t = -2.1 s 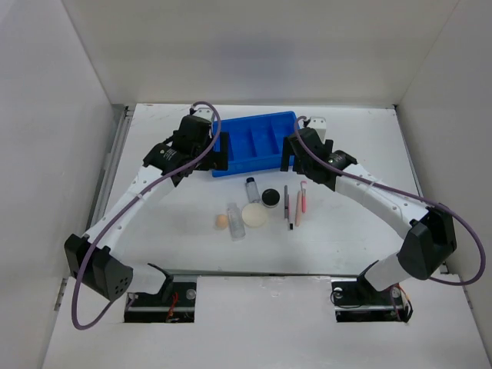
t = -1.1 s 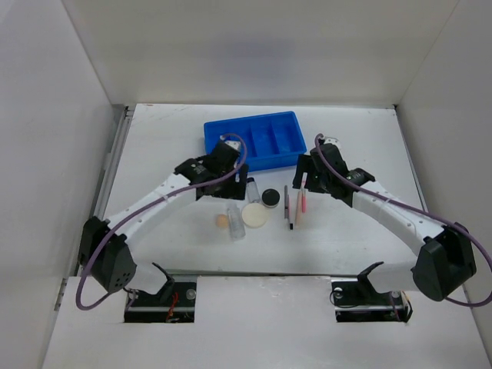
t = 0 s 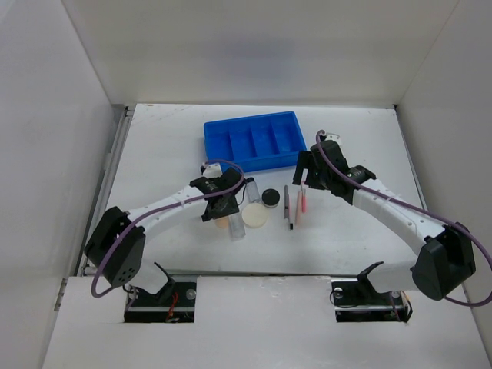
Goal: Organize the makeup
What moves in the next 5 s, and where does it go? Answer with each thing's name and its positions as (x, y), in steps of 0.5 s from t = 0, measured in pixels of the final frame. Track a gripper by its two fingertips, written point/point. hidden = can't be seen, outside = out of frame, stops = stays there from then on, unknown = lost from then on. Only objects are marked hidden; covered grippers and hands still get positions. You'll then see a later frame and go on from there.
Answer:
peach makeup sponge: (221, 221) (221, 221) (216, 172) (218, 138) (220, 150) (220, 150) (220, 150) (220, 150) (220, 150) hidden (220, 150)
round cream powder puff: (254, 214) (254, 214) (254, 214) (254, 214) (254, 214) (254, 214) (254, 214) (253, 214) (247, 190) (233, 144) (221, 139)
robot's left gripper: (212, 215)/(229, 210) (216, 218)/(223, 216) (210, 154)/(213, 152) (214, 140)/(219, 138) (219, 142)/(237, 139) (265, 212)/(279, 221) (260, 217)/(272, 225) (262, 217)/(263, 218) (263, 197)/(264, 197) (236, 134)/(238, 134) (228, 132)/(229, 132)
robot's right gripper: (295, 177)/(319, 181) (295, 178)/(318, 181) (296, 177)/(320, 181) (307, 173)/(331, 178) (308, 176)/(333, 182) (333, 181)/(355, 193) (342, 181)/(363, 196) stops

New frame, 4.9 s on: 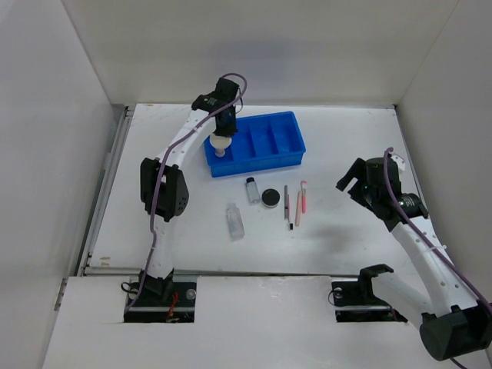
large clear bottle: (235, 221) (239, 221) (239, 221) (239, 221) (240, 220) (242, 220) (241, 221) (244, 131) (241, 139) (239, 144) hidden
robot's left gripper: (228, 135)/(230, 135) (227, 133)/(228, 133) (214, 134)/(226, 131) (226, 148)/(243, 147) (231, 211)/(253, 206) (235, 217)/(250, 212) (236, 218)/(247, 217) (240, 125)/(251, 124) (237, 136)/(247, 135) (231, 133)/(255, 129) (249, 173)/(271, 169)
robot's right gripper: (340, 182)/(361, 196) (338, 183)/(360, 197) (338, 183)/(359, 197) (313, 173)/(336, 181) (313, 173)/(337, 181) (313, 175)/(337, 184) (315, 174)/(339, 183) (319, 172)/(343, 182) (320, 174)/(344, 183) (323, 174)/(346, 185) (324, 176)/(348, 187)

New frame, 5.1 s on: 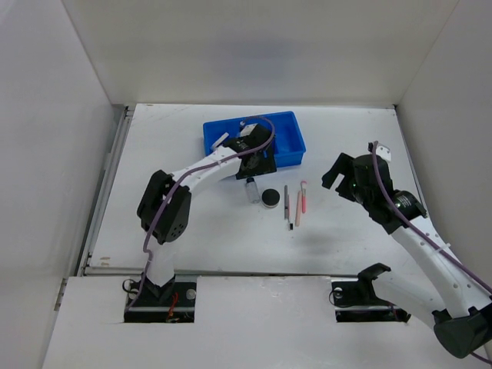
small clear bottle with black cap: (252, 190) (252, 190) (253, 185) (250, 149) (245, 137) (248, 149) stops
robot's left gripper: (249, 175)/(270, 171) (247, 187)/(261, 183) (247, 192)/(255, 190) (243, 137)/(252, 136) (238, 135)/(251, 134) (244, 145)/(256, 144) (262, 195)/(289, 200) (260, 196)/(286, 203) (257, 192)/(274, 195) (255, 194)/(276, 198) (254, 196)/(270, 198)

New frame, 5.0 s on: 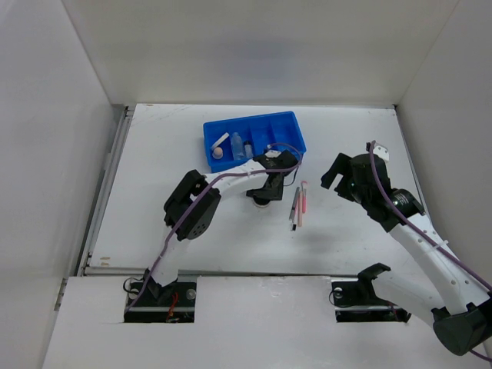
round jar with black lid: (261, 198) (269, 142) (266, 140) (263, 144) stops
robot's left gripper: (254, 196)/(270, 198) (260, 131)/(278, 130) (258, 138)/(274, 137) (253, 132)/(277, 130) (231, 136)/(260, 134) (226, 152)/(254, 151) (225, 152)/(254, 151) (225, 154)/(254, 153) stops
robot's right gripper: (323, 177)/(347, 187) (326, 175)/(350, 186) (327, 176)/(351, 188) (327, 179)/(344, 187) (308, 193)/(317, 196) (304, 198)/(313, 201) (300, 200)/(307, 201) (299, 199)/(309, 202) (306, 194)/(311, 196) (306, 199)/(310, 201) (302, 199)/(308, 201)

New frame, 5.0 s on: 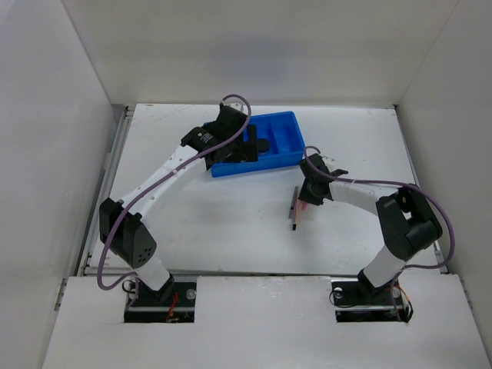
pink makeup brush: (307, 196) (309, 196) (301, 148) (291, 135) (285, 140) stops
robot's left gripper: (226, 157)/(253, 156) (225, 157)/(253, 157) (222, 158)/(250, 158) (214, 160)/(242, 159) (208, 162)/(237, 161) stops
robot's right gripper: (302, 199)/(308, 201) (307, 200)/(309, 200) (303, 150)/(305, 150) (283, 126)/(285, 126) (280, 129)/(292, 130) (304, 157)/(309, 159) (294, 203)/(302, 205) (292, 207)/(300, 209) (295, 201)/(303, 204) (297, 207)/(303, 209) (298, 207)/(302, 208)

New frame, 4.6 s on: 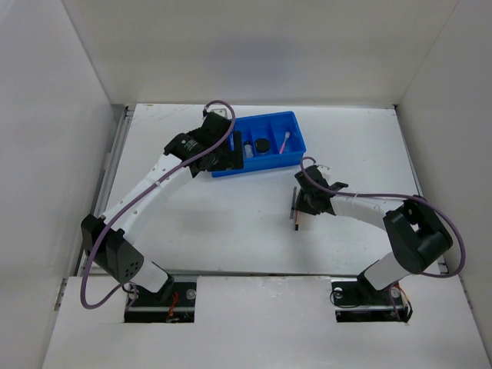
peach cosmetic stick: (300, 208) (300, 208) (301, 207) (302, 193) (294, 151) (292, 130) (292, 136) (291, 139) (291, 139) hidden (291, 139)
gray makeup pencil: (293, 203) (293, 203) (293, 203) (292, 202) (292, 202) (292, 202) (292, 202) (292, 202) (289, 203) (287, 181) (288, 143)
robot's right gripper: (297, 207)/(303, 209) (299, 207)/(301, 208) (298, 207)/(302, 209) (306, 204)/(308, 205) (293, 151)/(296, 151) (292, 129)/(295, 130) (297, 141)/(303, 143) (291, 196)/(298, 198) (285, 197)/(290, 198) (292, 184)/(293, 184) (293, 125)/(294, 125)

